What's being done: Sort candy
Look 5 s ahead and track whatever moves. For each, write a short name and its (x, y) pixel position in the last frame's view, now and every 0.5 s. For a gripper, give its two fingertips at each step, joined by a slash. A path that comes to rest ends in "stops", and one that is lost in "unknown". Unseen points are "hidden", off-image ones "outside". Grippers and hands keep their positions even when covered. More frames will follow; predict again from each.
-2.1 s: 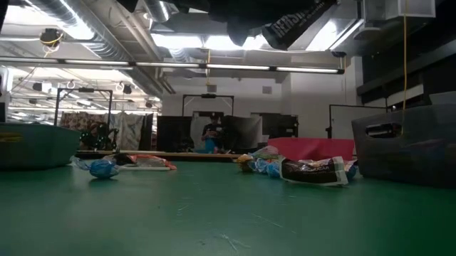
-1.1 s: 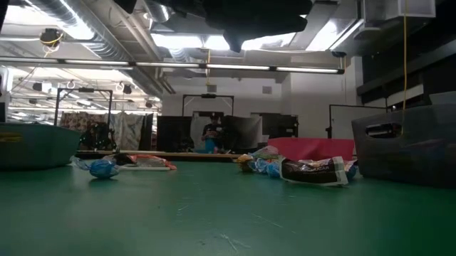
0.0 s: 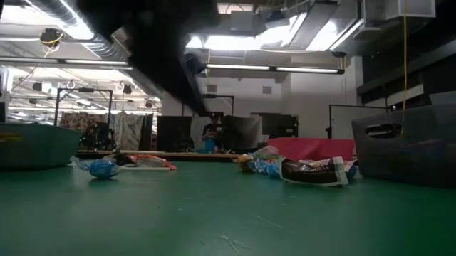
blue wrapped lollipop: (108, 168) (108, 168) (110, 168) (109, 168) (107, 168) (106, 169) (146, 136) (213, 82) (243, 46) (249, 24) (249, 22)
robot's left gripper: (207, 112)/(201, 107) (168, 132)/(160, 129) (143, 157)/(137, 158) (144, 167)/(138, 168) (138, 167)/(127, 167) (125, 178)/(120, 179) (172, 149)/(172, 149) (250, 69)/(250, 69) (269, 24)/(269, 24) (271, 13)/(271, 13) (272, 10)/(272, 10)
robot's right gripper: outside outside outside outside outside outside outside outside/(291, 12) outside/(274, 10) outside/(273, 5) outside

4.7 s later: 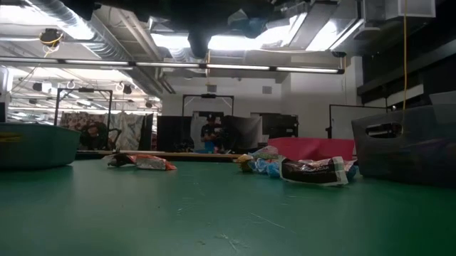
blue wrapped lollipop: (249, 23) (249, 21) (297, 42) hidden hidden hidden hidden hidden hidden hidden hidden
robot's left gripper: (271, 12)/(271, 12) (272, 8)/(272, 8) (272, 13)/outside (271, 19)/(275, 2) (270, 23)/(273, 7) (270, 23)/(273, 7) (270, 23)/(273, 7) (270, 23)/(273, 7) (270, 23)/(273, 7) (268, 27)/(271, 12) (262, 45)/(264, 33)
robot's right gripper: outside/(274, 2) outside (322, 16)/(322, 17) outside outside outside outside outside/(443, 21) (353, 74)/(338, 80) (328, 129)/(318, 126) (334, 166)/(324, 158)

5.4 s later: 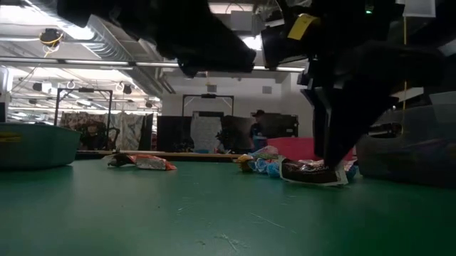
brown and white chocolate bar: (313, 172) (313, 172) (313, 172) (312, 173) (363, 115) hidden hidden hidden hidden hidden hidden
robot's left gripper: (254, 64)/(256, 54) (226, 108)/(224, 105) (226, 108)/(224, 105) (226, 107)/(224, 104) (226, 108)/(224, 105) (226, 108)/(224, 105) (227, 108)/(224, 105) (232, 106)/(233, 104) (226, 124)/(232, 123) (178, 163)/(176, 168) (182, 149)/(177, 156)
robot's right gripper: (328, 166)/(320, 157) (329, 167)/(320, 158) (332, 183)/(323, 172) (333, 192)/(330, 188) (390, 131)/(388, 131) outside outside outside outside outside outside

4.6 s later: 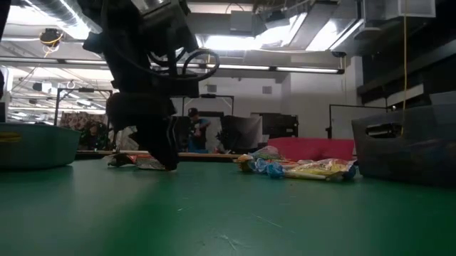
orange and white candy packet: (152, 162) (152, 162) (154, 162) (164, 163) (191, 153) (221, 128) (238, 96) (241, 92) (243, 94) (259, 101) (295, 115)
robot's left gripper: (176, 164)/(174, 169) (174, 148)/(167, 155) (148, 158)/(139, 165) (147, 165)/(142, 168) (182, 158)/(181, 158) (209, 135)/(208, 134) (228, 100)/(227, 98) (228, 98)/(227, 96) (233, 104)/(231, 100) (235, 123)/(234, 117) (218, 141)/(220, 137)
robot's right gripper: outside outside outside/(423, 45) (444, 86)/(417, 79) (338, 98)/(328, 93) (268, 87)/(259, 87) (264, 78)/(252, 80) (258, 78)/(257, 79) (252, 79)/(252, 79) (269, 82)/(269, 82) (301, 102)/(301, 102)

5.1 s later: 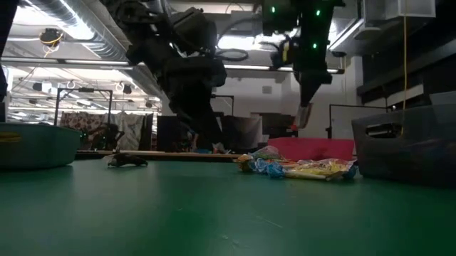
small dark wrapped candy: (126, 160) (126, 160) (126, 160) (126, 160) (126, 160) (129, 160) (145, 161) (214, 131) (259, 80) (276, 50) (276, 48)
robot's left gripper: (218, 141)/(220, 137) (217, 121)/(218, 116) (167, 118)/(165, 114) (140, 132)/(143, 133) (132, 152)/(135, 155) (126, 163)/(128, 167) (143, 167)/(143, 167) (213, 145)/(213, 144) (270, 74)/(271, 72) (282, 50)/(282, 48) (284, 46)/(284, 43)
robot's right gripper: (304, 106)/(304, 106) (321, 124)/(321, 124) (321, 128)/(321, 124) (320, 129)/(320, 126) (320, 129)/(320, 126) (326, 128)/(326, 125) (325, 101)/(322, 102) (311, 76)/(301, 83) (285, 32)/(273, 44) (286, 24)/(274, 39) (280, 32)/(278, 35)

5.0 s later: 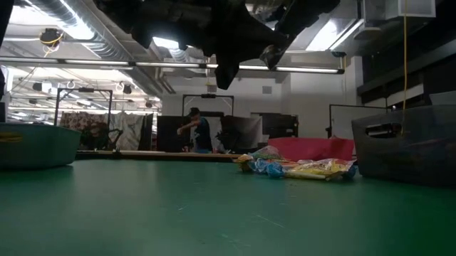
small dark wrapped candy: (276, 48) (277, 60) (333, 41) hidden hidden hidden hidden hidden hidden hidden hidden
small gold wrapped candy: (246, 163) (246, 163) (246, 163) (246, 163) (246, 163) (246, 163) (246, 163) (246, 163) (246, 163) (240, 163) (234, 163)
robot's left gripper: (284, 46)/(284, 43) (283, 50)/(283, 47) (275, 74)/(278, 61) (274, 75)/(278, 63) (274, 75)/(278, 63) (274, 76)/(277, 63) (273, 78)/(277, 68) (249, 109)/(258, 104) (249, 122)/(259, 119) (242, 159)/(251, 161) (238, 165)/(246, 168)
robot's right gripper: (280, 32)/(278, 35) (279, 38)/(279, 38) (337, 18)/(337, 18) outside outside outside outside outside outside outside outside

